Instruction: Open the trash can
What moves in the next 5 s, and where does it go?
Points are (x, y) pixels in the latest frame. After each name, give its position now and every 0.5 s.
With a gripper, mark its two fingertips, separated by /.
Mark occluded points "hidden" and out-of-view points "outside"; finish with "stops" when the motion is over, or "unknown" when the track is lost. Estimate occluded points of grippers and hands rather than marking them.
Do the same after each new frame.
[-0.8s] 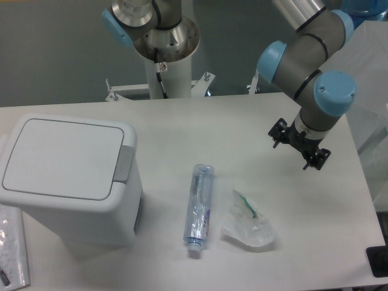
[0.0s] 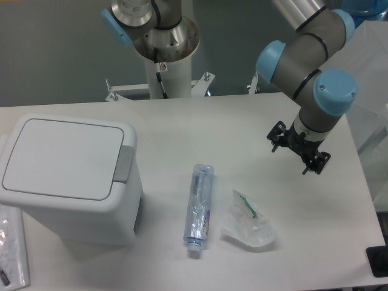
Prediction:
white trash can lid: (63, 158) (63, 158) (63, 158) (63, 158) (63, 158) (63, 158) (63, 158) (50, 150) (21, 134) (13, 133) (13, 133)
gripper: (304, 170)/(276, 150) (294, 179)/(261, 162) (280, 202)/(241, 194) (230, 205)/(188, 190) (194, 194)/(151, 176) (178, 179)/(135, 161) (165, 183)/(124, 164) (168, 188)/(126, 169) (168, 189)/(127, 171) (175, 187)/(132, 168) (237, 182)/(193, 169)

